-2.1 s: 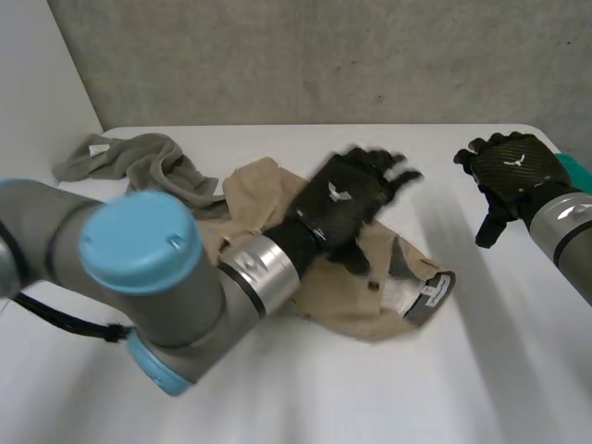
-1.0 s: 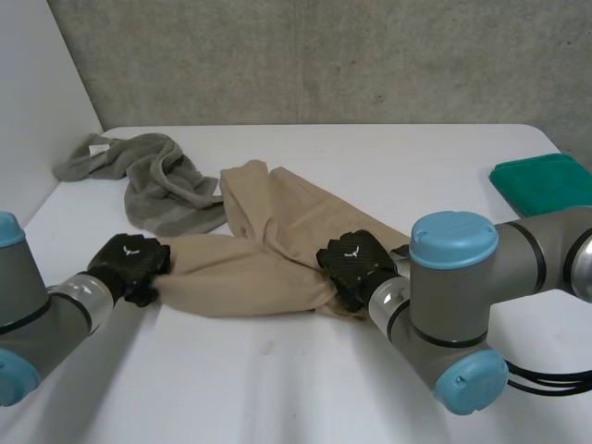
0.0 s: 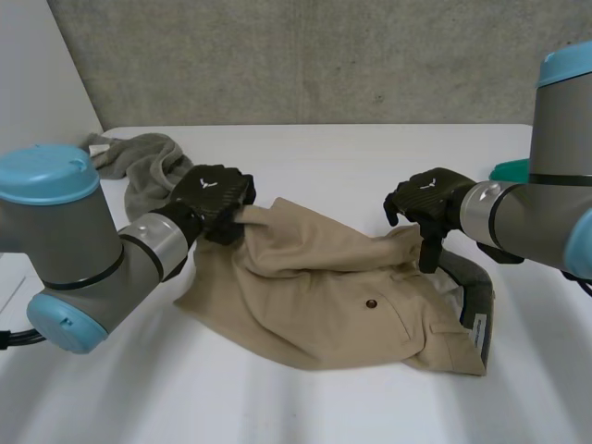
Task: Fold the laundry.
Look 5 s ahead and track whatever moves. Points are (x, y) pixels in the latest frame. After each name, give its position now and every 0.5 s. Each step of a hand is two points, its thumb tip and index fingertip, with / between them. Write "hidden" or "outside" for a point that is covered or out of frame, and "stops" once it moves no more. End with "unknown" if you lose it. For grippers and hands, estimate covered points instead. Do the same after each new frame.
khaki shorts: (333, 291) (331, 286) (331, 284) (330, 285) (329, 282) (329, 285) (331, 279) (319, 201) (262, 209) (254, 226) (261, 240)
left robot hand: (237, 233)/(249, 208) (212, 235)/(219, 208) (207, 236)/(213, 208) (206, 234)/(213, 206) (205, 231)/(213, 203) (208, 235)/(215, 207) (203, 228)/(210, 199) (203, 109)/(207, 81) (217, 128)/(221, 94) (225, 159)/(234, 121) (231, 185)/(245, 142)
right robot hand: (426, 270)/(393, 224) (413, 274)/(386, 223) (401, 275)/(378, 229) (393, 266)/(375, 231) (398, 251)/(379, 205) (390, 260)/(377, 233) (413, 231)/(396, 208) (424, 116)/(408, 85) (409, 155)/(396, 117) (377, 172)/(361, 136) (341, 172)/(322, 143)

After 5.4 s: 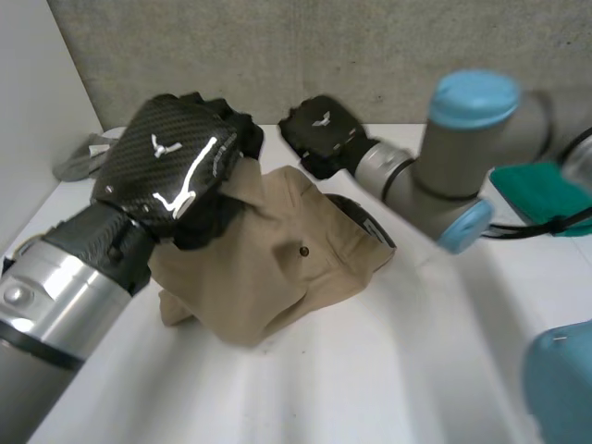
khaki shorts: (266, 252) (266, 257) (263, 262) (283, 272) (311, 240) (308, 142) (313, 226) (333, 324) (328, 328) (328, 328) (326, 324)
left robot hand: (236, 205)/(254, 159) (242, 216)/(260, 170) (246, 228)/(266, 182) (244, 245)/(261, 205) (233, 204)/(245, 173) (228, 91)/(235, 62) (232, 252)/(244, 220) (215, 442)/(236, 411) (219, 296)/(253, 226) (212, 302)/(228, 272) (210, 351)/(230, 302)
right robot hand: (313, 173)/(291, 148) (356, 186)/(311, 132) (320, 228)/(283, 181) (339, 267)/(309, 233) (415, 225)/(383, 192) (421, 94)/(404, 63) (427, 245)/(399, 213) (462, 413)/(414, 381) (446, 409)/(400, 375) (442, 404)/(400, 370) (438, 394)/(398, 357)

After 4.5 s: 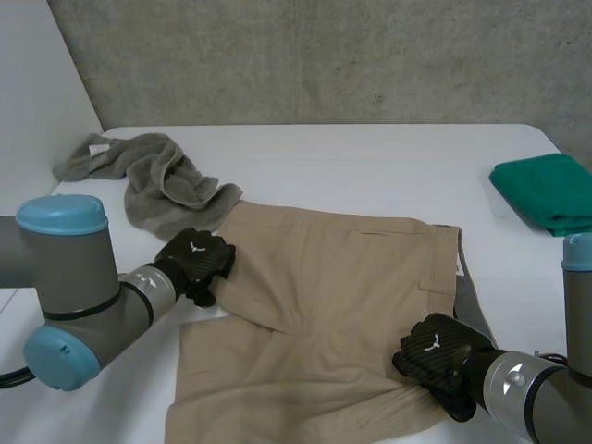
khaki shorts: (328, 328) (326, 324) (324, 320) (324, 320) (324, 313) (344, 260) (333, 248) (333, 248) (344, 248) (375, 265) (345, 258)
left robot hand: (212, 302)/(228, 272) (210, 351)/(230, 302) (207, 400)/(232, 333) (209, 442)/(236, 388) (220, 414)/(242, 377) (240, 228)/(258, 192) (260, 194)/(282, 122) (232, 254)/(255, 167) (232, 269)/(257, 180) (225, 264)/(248, 172) (261, 250)/(285, 162)
right robot hand: (442, 404)/(400, 370) (438, 394)/(398, 357) (435, 384)/(397, 343) (435, 376)/(399, 335) (434, 362)/(398, 320) (416, 216)/(395, 182) (427, 190)/(410, 135) (465, 292)/(439, 223) (494, 265)/(484, 242) (444, 205)/(416, 169) (360, 271)/(317, 202)

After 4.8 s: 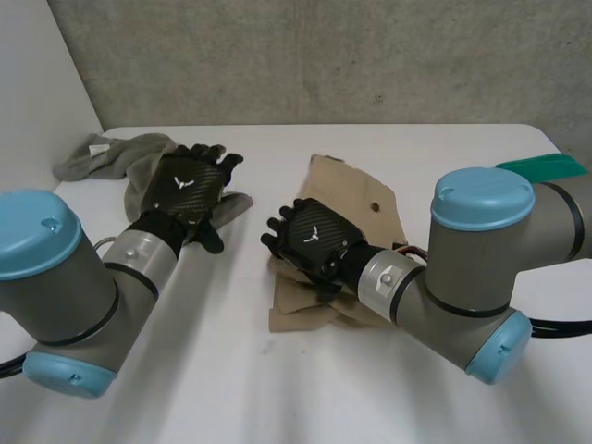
khaki shorts: (344, 254) (346, 265) (343, 268) (340, 270) (340, 269) (339, 268) (334, 266) (372, 242) (434, 209) (474, 200) (514, 191)
left robot hand: (218, 251)/(241, 158) (324, 249)/(351, 167) (306, 244)/(335, 163) (290, 251)/(319, 173) (289, 279)/(318, 205) (312, 248)/(364, 154) (318, 248)/(377, 148) (316, 248)/(376, 147) (314, 246)/(374, 143) (309, 238)/(367, 133) (303, 230)/(361, 122)
right robot hand: (324, 297)/(263, 239) (413, 231)/(398, 148) (400, 265)/(379, 189) (389, 291)/(364, 221) (401, 279)/(375, 204) (385, 307)/(357, 222) (361, 320)/(332, 240) (400, 271)/(374, 210) (454, 222)/(430, 183) outside outside

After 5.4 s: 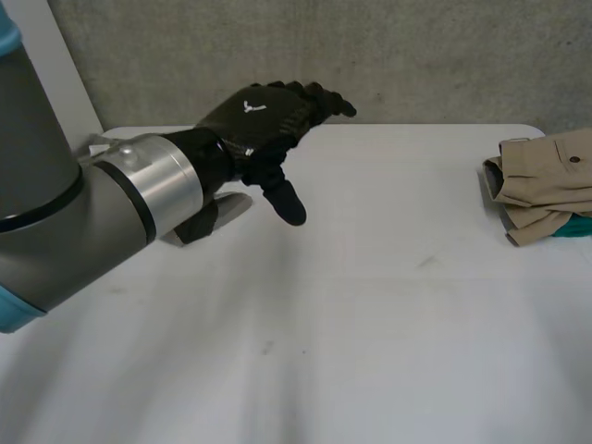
gray towel: (154, 183) (154, 183) (155, 185) (193, 202) (241, 224) (288, 245) (286, 228) (280, 195) (287, 155) (293, 116) (300, 131)
left robot hand: (299, 223)/(355, 114) (161, 173)/(185, 90) (161, 189)/(172, 150) (191, 210)/(205, 177) (219, 230)/(237, 194) (247, 249)/(270, 210) (236, 169)/(252, 136) (213, 94)/(222, 67) (188, 63)/(196, 39) (163, 33)/(170, 11) (160, 77)/(171, 52)
right robot hand: outside (409, 248)/(376, 169) (419, 303)/(385, 221) (432, 320)/(398, 237) (446, 324)/(411, 240) (459, 328)/(425, 244) (446, 316)/(420, 233) (439, 268)/(421, 193) (451, 170)/(436, 115) (463, 72)/(451, 36) (461, 96)/(447, 67)

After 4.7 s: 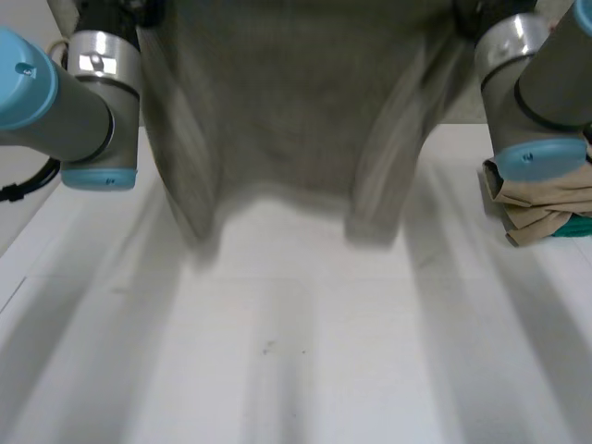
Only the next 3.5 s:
gray towel: (296, 100) (303, 153) (310, 205) (315, 237) (318, 238) (321, 240) (323, 260) (324, 287)
left robot hand: (153, 20)/(159, 0) (165, 115)/(179, 87) (178, 210)/(198, 174) (177, 279)/(199, 235) (161, 287)/(175, 250) (158, 271)/(165, 252) (135, 301)/(152, 274) (104, 344)/(134, 307)
right robot hand: (467, 32)/(457, 5) (456, 138)/(441, 109) (445, 244)/(424, 213) (439, 307)/(415, 275) (447, 311)/(429, 269) (466, 315)/(458, 273) (512, 328)/(489, 298) (558, 352)/(514, 310)

